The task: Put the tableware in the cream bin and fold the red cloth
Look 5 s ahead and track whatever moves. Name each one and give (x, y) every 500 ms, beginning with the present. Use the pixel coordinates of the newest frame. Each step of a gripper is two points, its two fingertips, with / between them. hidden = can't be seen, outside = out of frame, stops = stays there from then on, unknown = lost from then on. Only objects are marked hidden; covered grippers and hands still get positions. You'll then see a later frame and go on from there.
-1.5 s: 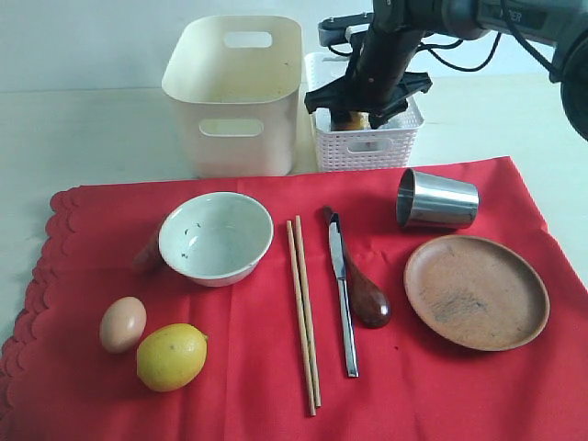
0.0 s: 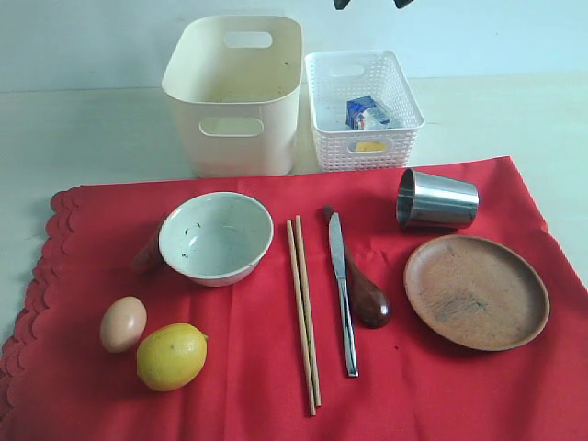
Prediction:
yellow lemon: (172, 356) (172, 356) (172, 356) (172, 356) (172, 356) (172, 356) (172, 356) (172, 356) (171, 356) (169, 355) (167, 319)
robot's right gripper: (333, 22)/(388, 25) outside outside outside outside/(72, 81) (64, 378)/(109, 283) (164, 420)/(159, 334) (156, 419)/(145, 346) (169, 408)/(156, 341) (181, 400)/(169, 337) (186, 398)/(182, 341)

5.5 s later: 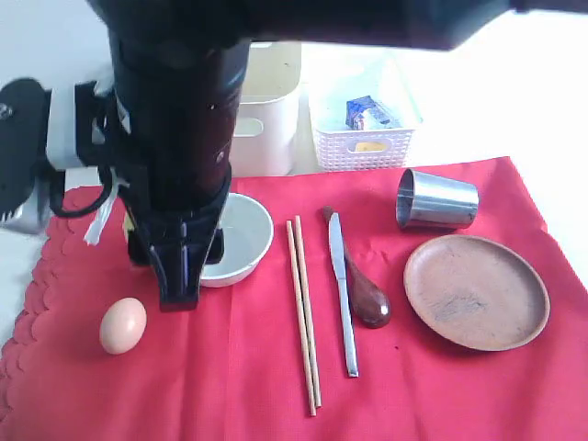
yellow lemon: (164, 230) (362, 29) (409, 52) (372, 95) (353, 103) (343, 114) (334, 115) stops
robot's right gripper: (183, 298)/(185, 228) (334, 83)/(368, 44) (369, 82)/(405, 72) (342, 101)/(374, 95) (330, 113)/(360, 108) (325, 109)/(363, 102) (322, 74)/(362, 68) (317, 65)/(358, 68) (302, 80)/(343, 80) (227, 151)/(268, 126) (141, 231)/(174, 179)

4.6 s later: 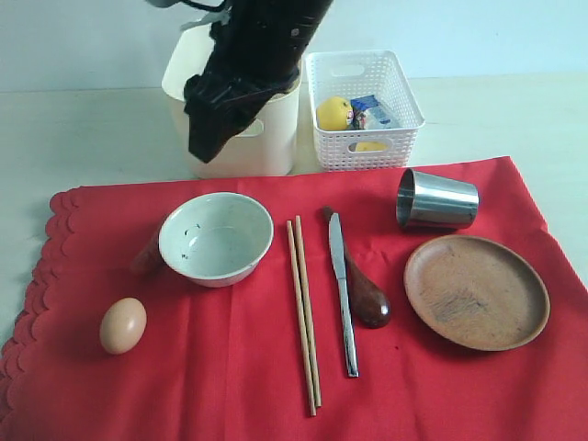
brown egg: (123, 325) (123, 325) (123, 325) (123, 325) (123, 325) (123, 325) (123, 325) (122, 321) (89, 254) (126, 163) (280, 69)
robot's right gripper: (202, 173)/(240, 139) (124, 250)/(155, 193) (80, 318)/(108, 244) (74, 373)/(99, 297) (98, 376)/(124, 305) (110, 383)/(138, 308) (117, 379)/(147, 307) (122, 369)/(145, 315) (79, 312)/(108, 254) (117, 228)/(144, 167) (261, 96)/(293, 56)

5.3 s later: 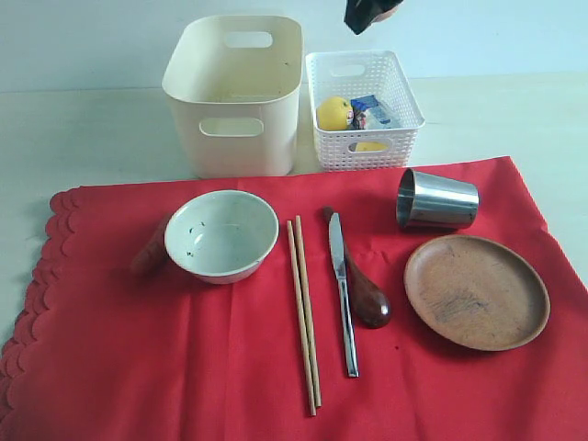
brown egg: (383, 6) (394, 36) (379, 83) (364, 111) (349, 124) (348, 125) (348, 125) (348, 125) (348, 125) hidden hidden
robot's right gripper: (349, 48)/(387, 21) (382, 76)/(418, 64) (347, 108)/(378, 101) (343, 121)/(375, 113) (352, 110)/(392, 103) (367, 75)/(404, 76) outside (213, 26)/(264, 21) (130, 137)/(183, 109) (85, 202)/(130, 151) (68, 256)/(78, 197)

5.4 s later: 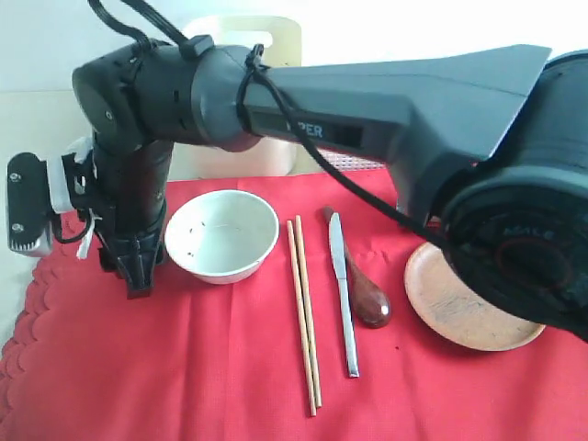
red sausage: hidden hidden hidden hidden hidden hidden (134, 141) (185, 67) (223, 11) hidden (410, 2)
white bowl: (221, 236) (223, 235) (225, 234) (226, 233) (229, 232) (241, 227) stops
robot's right gripper: (135, 287)/(132, 238) (163, 293)/(155, 248) (151, 257)/(151, 254) (153, 275)/(147, 244) (155, 269)/(151, 236) (171, 259)/(166, 233) (117, 191)/(121, 160) (104, 69)/(127, 37) outside outside outside

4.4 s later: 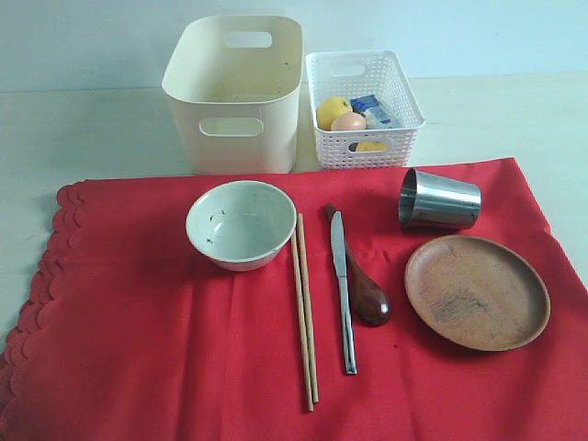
red sausage: hidden (410, 2) (388, 51) (379, 92) (374, 101) (369, 104) (364, 107) stops
robot's right gripper: outside outside (360, 32)/(381, 29) (355, 83)/(375, 81) (345, 76)/(385, 71) (358, 73)/(396, 71) (377, 56)/(420, 57) (392, 2)/(440, 5) outside outside outside

